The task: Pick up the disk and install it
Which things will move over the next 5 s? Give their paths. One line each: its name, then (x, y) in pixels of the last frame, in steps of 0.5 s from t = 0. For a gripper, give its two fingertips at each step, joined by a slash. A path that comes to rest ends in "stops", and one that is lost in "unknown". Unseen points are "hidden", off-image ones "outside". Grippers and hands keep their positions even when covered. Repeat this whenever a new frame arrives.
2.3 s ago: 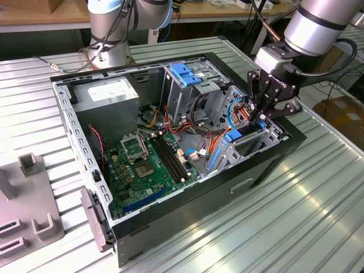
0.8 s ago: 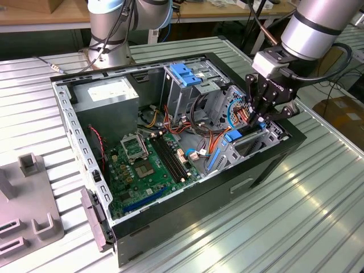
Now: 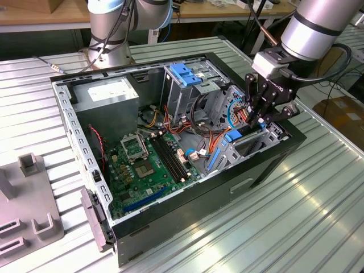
gripper: (251, 120)/(254, 124) (252, 117)/(257, 121) (254, 119)/(255, 119) (255, 119)/(255, 119) (255, 119)/(255, 119) (255, 119)/(255, 119) (258, 113)/(258, 113) (264, 104)/(264, 104) (272, 91)/(272, 91) (271, 87)/(271, 87) (266, 85)/(266, 85)

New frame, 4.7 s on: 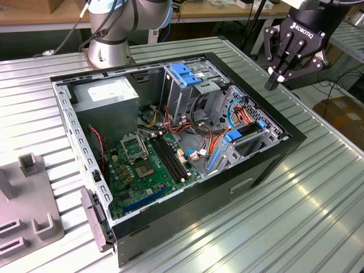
gripper: (269, 86)/(269, 86) (264, 85)/(264, 85) (261, 84)/(261, 84) (260, 86)/(261, 86) (258, 88)/(258, 88) (257, 90)/(257, 90) (256, 91)/(256, 91) (250, 90)/(250, 90) (245, 90)/(245, 90) (244, 90)/(249, 93) (243, 93)/(250, 97)

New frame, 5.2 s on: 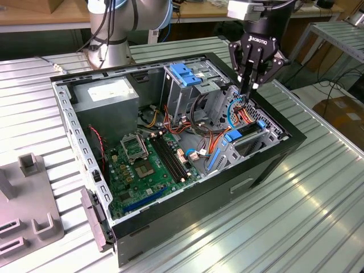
gripper: (243, 93)/(250, 97) (239, 93)/(246, 97) (238, 95)/(245, 99) (241, 97)/(243, 98) (241, 98)/(243, 99) (242, 102)/(245, 103) (246, 107)/(249, 109) (246, 112)/(248, 113) stops

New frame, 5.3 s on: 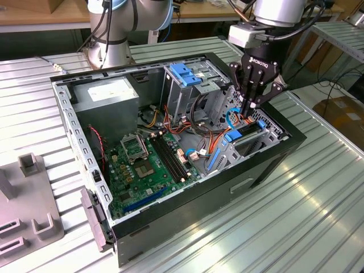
gripper: (245, 112)/(247, 114) (244, 113)/(246, 115) (243, 113)/(245, 115) (245, 115)/(247, 117) (246, 115)/(248, 117) (246, 117)/(249, 119) stops

